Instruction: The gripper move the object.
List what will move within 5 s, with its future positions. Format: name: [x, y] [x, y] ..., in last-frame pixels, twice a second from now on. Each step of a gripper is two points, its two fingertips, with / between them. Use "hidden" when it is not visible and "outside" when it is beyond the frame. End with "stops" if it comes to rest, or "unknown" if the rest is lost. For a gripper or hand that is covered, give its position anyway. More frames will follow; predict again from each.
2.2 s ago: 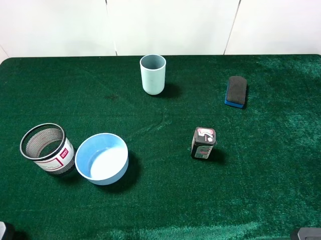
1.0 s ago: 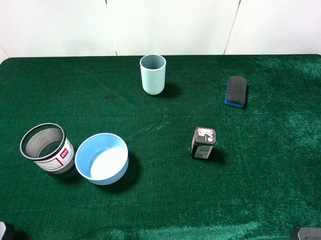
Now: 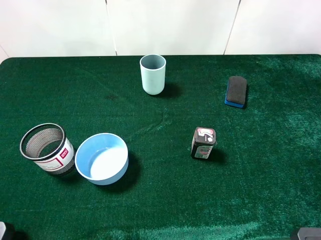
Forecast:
black robot gripper: outside [260, 31]/[311, 23] [214, 18]/[259, 13] [185, 21]/[224, 20] [165, 36]/[202, 36] [153, 47]/[187, 46] [150, 57]/[182, 56] [151, 68]/[180, 66] [152, 72]/[177, 71] [157, 71]/[174, 70] [162, 68]/[172, 68]

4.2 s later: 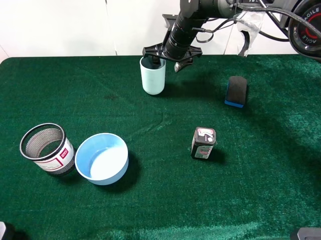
pale blue cup: [153, 74] [155, 71] [157, 68] [160, 64] [173, 51] [198, 45] [227, 44] [245, 49] [257, 58] [268, 67] [272, 74]
black robot gripper: [154, 73]/[176, 71] [159, 70]/[173, 69] [163, 67]/[171, 67] [167, 63]/[170, 63] [181, 50]/[185, 51] [207, 44]/[210, 45] [235, 43]/[239, 44] [253, 48]/[257, 49] [265, 57]/[269, 59] [277, 66]/[280, 68] [280, 74]/[284, 75]

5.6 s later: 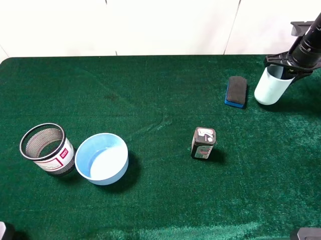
black robot gripper: [282, 85]/[286, 86] [283, 85]/[286, 86] [268, 83]/[302, 85] [279, 68]/[319, 68] [294, 58]/[320, 58] [314, 40]/[320, 40] outside outside outside outside outside

